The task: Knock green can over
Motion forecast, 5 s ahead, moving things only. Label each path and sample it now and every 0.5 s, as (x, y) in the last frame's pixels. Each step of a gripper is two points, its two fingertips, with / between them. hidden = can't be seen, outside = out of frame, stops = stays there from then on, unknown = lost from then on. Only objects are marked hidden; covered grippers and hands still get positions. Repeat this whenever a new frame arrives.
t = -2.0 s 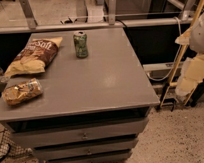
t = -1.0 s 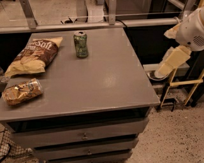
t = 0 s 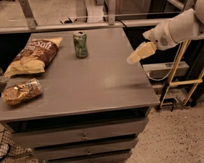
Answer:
robot gripper: (129, 61)/(136, 50) (126, 58)/(134, 47) (118, 53)/(125, 42) (106, 46)/(114, 36) (98, 44)/(106, 33) (92, 44)/(100, 33) (87, 44)/(95, 33) (84, 44)/(91, 33) (82, 45)/(89, 33) (79, 46)/(86, 35) (77, 46)/(84, 35)

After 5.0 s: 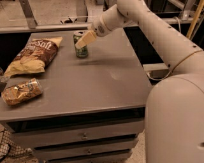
green soda can: (81, 45) (80, 43) (84, 43) (89, 44) (96, 45) (100, 45) (100, 45) (111, 38) (116, 30) (118, 30) (116, 39)
robot gripper: (77, 46)/(84, 35) (77, 43)/(81, 37) (80, 42)/(83, 37) (86, 43)/(88, 38) (93, 45)/(95, 39) (99, 47)/(100, 41) (99, 47)/(101, 41) (110, 41)/(111, 35) (116, 34)/(117, 29) (118, 34)/(118, 28) (116, 42)/(115, 36)

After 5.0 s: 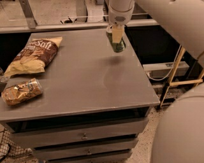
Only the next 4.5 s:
green soda can: (116, 39) (109, 46) (103, 51) (102, 54) (100, 56) (99, 56) (99, 56) (99, 57) (99, 58) (99, 59)
robot gripper: (116, 42)/(115, 36) (109, 49)/(108, 43) (102, 55)/(101, 48) (100, 59)/(99, 51) (98, 60)/(97, 52) (96, 61)/(96, 53) (96, 62)/(96, 53) (97, 65)/(96, 50) (97, 68)/(95, 45) (103, 61)/(101, 38)

